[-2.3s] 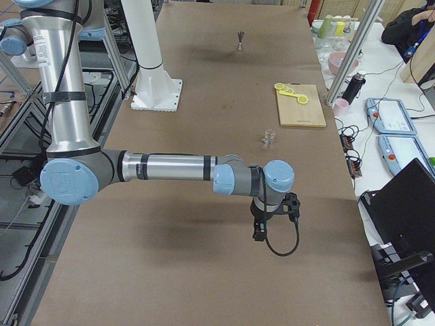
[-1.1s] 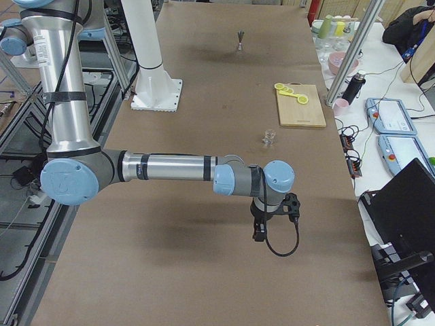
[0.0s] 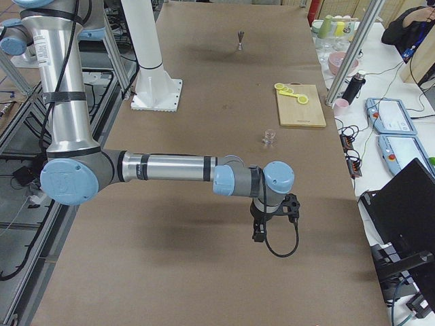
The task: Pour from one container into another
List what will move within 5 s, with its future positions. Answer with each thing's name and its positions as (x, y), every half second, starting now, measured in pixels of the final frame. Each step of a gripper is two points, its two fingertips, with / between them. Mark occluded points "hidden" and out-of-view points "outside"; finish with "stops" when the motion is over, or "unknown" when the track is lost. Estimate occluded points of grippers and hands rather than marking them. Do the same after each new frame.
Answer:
robot's right gripper: (254, 214)/(255, 237) (254, 214)/(255, 237) (254, 213)/(256, 237) (254, 213)/(256, 236) (254, 213)/(255, 236) (254, 211)/(256, 234) (256, 210)/(258, 232) (263, 201)/(266, 223) (268, 185)/(273, 206) (273, 172)/(283, 192) (280, 168)/(296, 184)

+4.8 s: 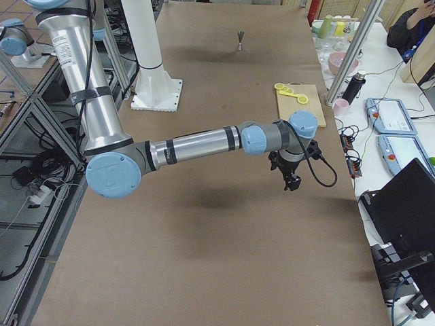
robot's left gripper: outside outside/(240, 3) outside/(244, 5) (250, 3)/(244, 12) (246, 9)/(240, 18) (241, 16)/(234, 24) (235, 26)/(229, 32) (231, 29)/(225, 36) (230, 31)/(225, 38) (231, 34)/(228, 42) (232, 34)/(230, 41)
robot's right gripper: (275, 169)/(290, 186) (283, 169)/(300, 184) (286, 163)/(302, 178) (284, 159)/(300, 174) (280, 159)/(296, 172) (272, 161)/(289, 171) (269, 155)/(288, 163) (271, 147)/(290, 153) (264, 141)/(283, 144) stops

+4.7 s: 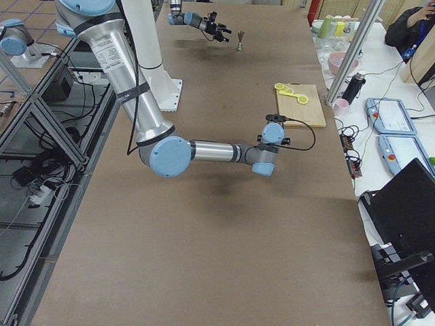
robot's left gripper: (231, 34)/(229, 41) (232, 35)/(231, 42) (235, 35)/(235, 42) (240, 35)/(241, 42) (241, 36)/(243, 42) (241, 38)/(243, 44) (242, 39)/(243, 45) (243, 41)/(244, 44) (244, 41)/(244, 43) (244, 40)/(245, 42) (247, 44)/(247, 46)
robot's right gripper: (265, 141)/(283, 143) (264, 139)/(282, 140) (262, 137)/(279, 138) stops

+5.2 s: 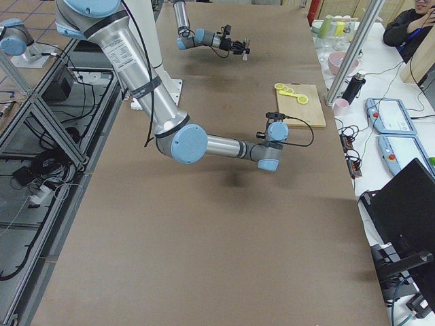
small clear glass cup: hidden hidden hidden hidden hidden hidden hidden (267, 82) (263, 75) (261, 70) (260, 66)
metal jigger: (245, 50) (251, 55) (257, 59) (261, 63) (261, 64) (262, 65) (260, 66) hidden hidden hidden hidden
robot's left gripper: (249, 50)/(249, 51) (254, 54)/(253, 56) (260, 63)/(259, 65) (265, 64)/(264, 66) (265, 67)/(264, 69) stops
robot's right gripper: (263, 137)/(275, 138) (268, 136)/(277, 137) (274, 133)/(284, 134) (280, 121)/(289, 122) (278, 103)/(288, 104) (271, 92)/(282, 93) (268, 87)/(278, 88) (262, 80)/(272, 82) (258, 73)/(267, 75) (256, 71)/(265, 72) (255, 66)/(264, 67)

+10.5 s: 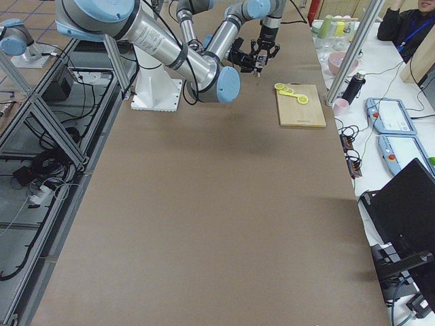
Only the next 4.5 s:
small clear glass cup: (261, 60) (260, 61) (260, 62) (260, 62) (261, 58) (264, 58) (268, 59) (268, 64) (264, 73) (262, 78)
metal jigger: (258, 67) (258, 67) (258, 67) (258, 67) (258, 67) (257, 63) (256, 59) (256, 56) hidden hidden
robot's left gripper: (263, 68)/(261, 71) (263, 68)/(261, 71) (263, 68)/(261, 71) (263, 68)/(261, 71) (262, 68)/(261, 71) (262, 68)/(261, 70) (261, 61)/(259, 64) (259, 54)/(258, 56) (258, 47)/(256, 49) (256, 36)/(255, 38)
robot's right gripper: (255, 63)/(264, 65) (254, 64)/(262, 65) (253, 64)/(262, 66) (254, 64)/(263, 66) (255, 61)/(264, 63) (258, 57)/(267, 58) (262, 59)/(271, 60) (264, 66)/(274, 66) (258, 76)/(269, 76) (251, 92)/(261, 91)

